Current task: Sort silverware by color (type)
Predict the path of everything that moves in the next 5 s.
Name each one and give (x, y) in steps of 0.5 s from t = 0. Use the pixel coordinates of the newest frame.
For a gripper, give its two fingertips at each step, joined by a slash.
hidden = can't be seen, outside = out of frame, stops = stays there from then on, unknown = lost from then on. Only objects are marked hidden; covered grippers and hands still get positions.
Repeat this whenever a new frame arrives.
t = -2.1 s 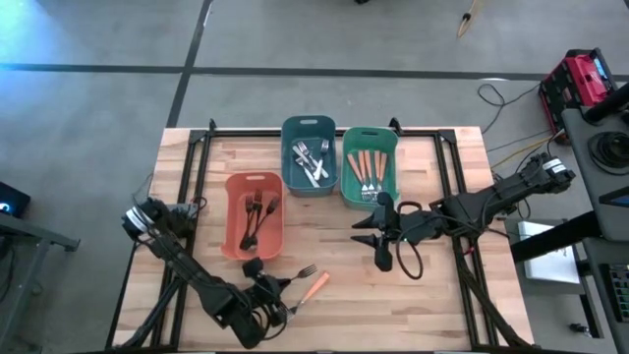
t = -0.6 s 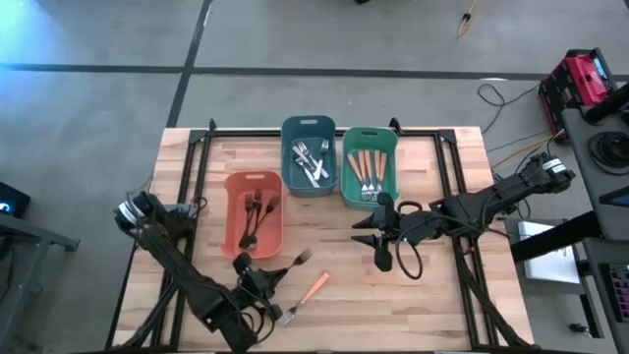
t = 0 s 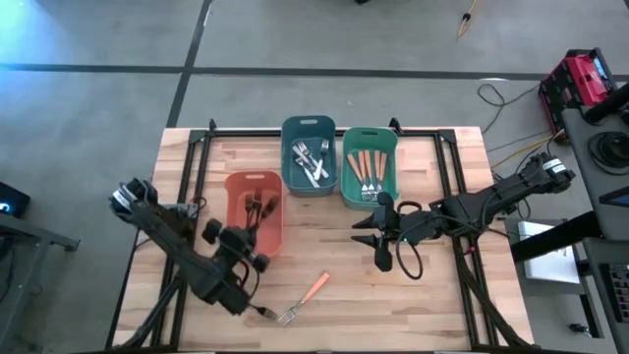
black fork: (253, 226) (248, 204) (246, 214) (250, 216) (254, 219) stops
robot's left gripper: (257, 227)/(257, 227) (244, 202)/(244, 202) (236, 209)/(236, 209) (247, 201)/(247, 202) (251, 211)/(251, 211) (251, 211)/(251, 211) (253, 210)/(253, 210) stops
robot's right gripper: (351, 237)/(352, 229) (351, 227)/(353, 218) (348, 196)/(352, 189) (348, 174)/(353, 167) (348, 170)/(353, 163) stops

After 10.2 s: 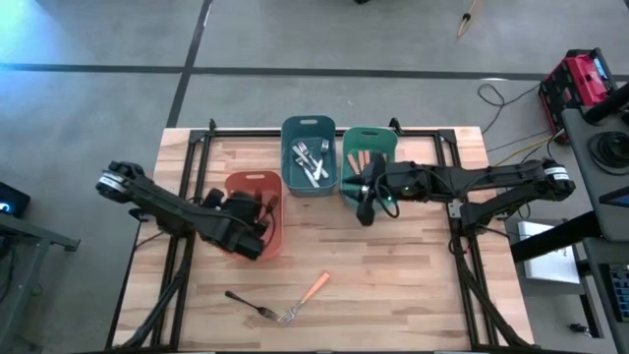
orange-handled fork: (305, 298) (305, 298) (305, 298) (305, 298) (305, 298) (305, 298) (305, 298) (305, 299) (307, 300) (313, 288) (316, 286)
robot's left gripper: (245, 197)/(252, 201) (255, 218)/(259, 225) (256, 241)/(259, 249) (269, 262)/(271, 268) (280, 271)/(279, 277) (268, 257)/(267, 263) (266, 252)/(265, 258) (266, 250)/(266, 257) (266, 249)/(266, 255) (266, 248)/(266, 254) (265, 237)/(265, 243)
robot's right gripper: (340, 188)/(342, 181) (323, 229)/(323, 220) (307, 272)/(305, 263) (305, 287)/(303, 279) (306, 293)/(303, 285) (305, 303)/(302, 296) (304, 299)/(300, 291) (305, 299)/(301, 291) (309, 301)/(306, 294) (309, 298)/(307, 295) (310, 295)/(309, 293)

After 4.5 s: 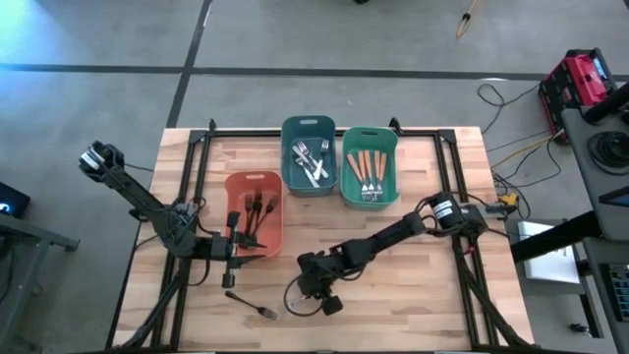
orange-handled fork: (313, 288) (316, 286) (324, 245) (335, 177) (344, 145) (352, 151) (359, 157) (363, 160) (368, 164) (367, 166) (366, 168)
robot's left gripper: (266, 248)/(266, 254) (265, 237)/(265, 243) (256, 220)/(257, 227) (252, 204)/(254, 210) (256, 214)/(258, 219) (265, 198)/(266, 204) (263, 192)/(265, 198) stops
robot's right gripper: (309, 298)/(307, 295) (310, 295)/(309, 293) (309, 265)/(309, 263) (317, 179)/(318, 177) (346, 142)/(347, 142) (357, 147)/(359, 146) (361, 159)/(362, 159) (369, 168)/(371, 168) (371, 168)/(372, 168) (366, 169)/(368, 169) (366, 170)/(367, 171)

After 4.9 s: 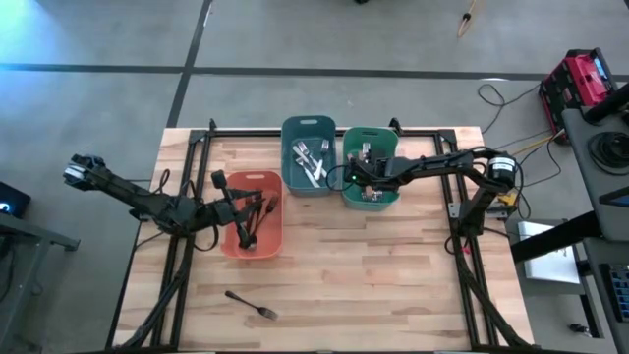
robot's left gripper: (263, 191)/(265, 197) (263, 191)/(265, 197) (263, 191)/(265, 197) (263, 191)/(265, 197) (263, 191)/(265, 197) (263, 190)/(265, 196) (273, 205)/(275, 210) (279, 243)/(279, 249) (271, 282)/(270, 288) (264, 300)/(263, 311) (259, 304)/(258, 319)
robot's right gripper: (366, 170)/(367, 170) (366, 172)/(367, 172) (366, 173)/(367, 173) (365, 173)/(367, 173) (364, 173)/(369, 173) (363, 164)/(368, 164) (363, 159)/(368, 158) (354, 172)/(358, 169) (343, 178)/(347, 174) (342, 199)/(345, 195) (342, 209)/(345, 205)

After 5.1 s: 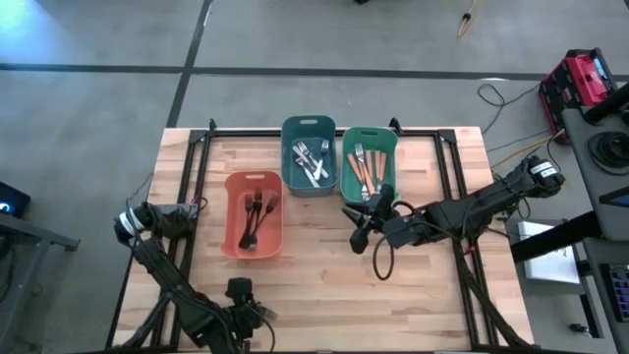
black fork: (252, 305) (252, 305) (252, 305) (253, 306) (256, 300) (261, 293) (264, 285) (270, 251) (247, 222) (249, 205) (247, 196)
robot's left gripper: (259, 305)/(259, 319) (261, 304)/(260, 318) (259, 304)/(258, 315) (258, 306)/(258, 309) (261, 304)/(261, 304) (268, 295)/(268, 295) (271, 288)/(271, 288) (284, 259)/(284, 259) (260, 223)/(260, 223) (255, 193)/(255, 193) (255, 184)/(255, 184)
robot's right gripper: (342, 209)/(345, 205) (342, 209)/(345, 205) (343, 208)/(345, 205) (343, 208)/(345, 205) (343, 209)/(345, 205) (343, 209)/(345, 205) (342, 209)/(345, 206) (342, 211)/(344, 207) (327, 220)/(328, 215) (310, 205)/(312, 196) (311, 191)/(315, 182)

